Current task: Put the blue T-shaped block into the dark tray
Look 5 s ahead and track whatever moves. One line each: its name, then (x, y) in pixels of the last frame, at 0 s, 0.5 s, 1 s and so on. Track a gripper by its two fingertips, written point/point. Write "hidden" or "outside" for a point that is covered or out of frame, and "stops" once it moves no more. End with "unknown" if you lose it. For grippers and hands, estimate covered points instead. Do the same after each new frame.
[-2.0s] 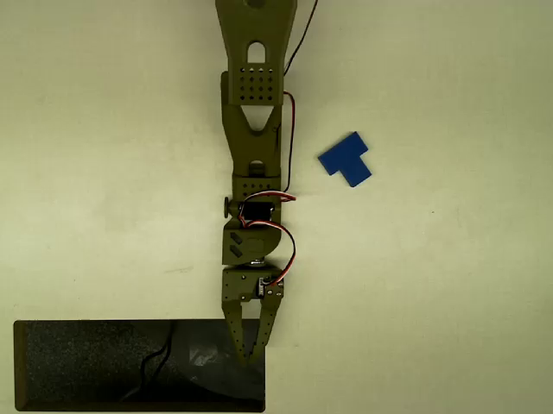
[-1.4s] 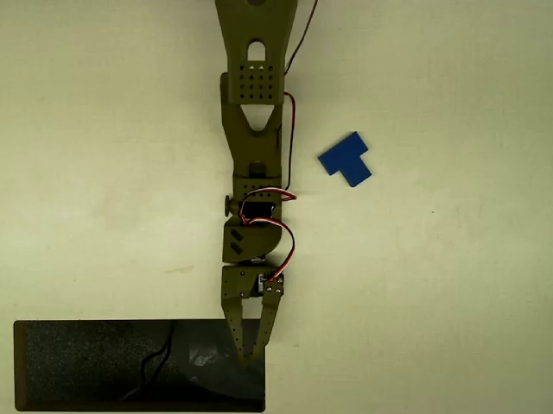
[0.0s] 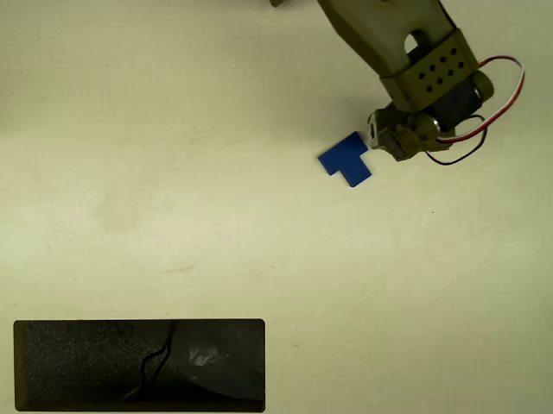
blue T-shaped block: (347, 159) (344, 161) (320, 204) (312, 226) (304, 248) (302, 253) (261, 286) (240, 298) (224, 306) (213, 320) hidden
olive green gripper: (372, 130)/(377, 128) (354, 136)/(359, 135) (327, 187)/(332, 185) (335, 191)/(340, 189) (344, 195)/(349, 193) (321, 222)/(326, 220) (274, 266)/(280, 264) (249, 273)/(255, 273) (230, 272)/(235, 271) (215, 295)/(221, 294) (194, 367)/(201, 366)

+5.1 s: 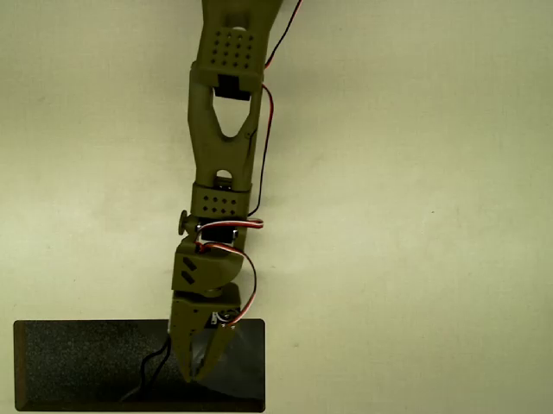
olive green gripper: (188, 382)/(196, 381) (220, 365)/(227, 364) (260, 367)/(266, 366) stops

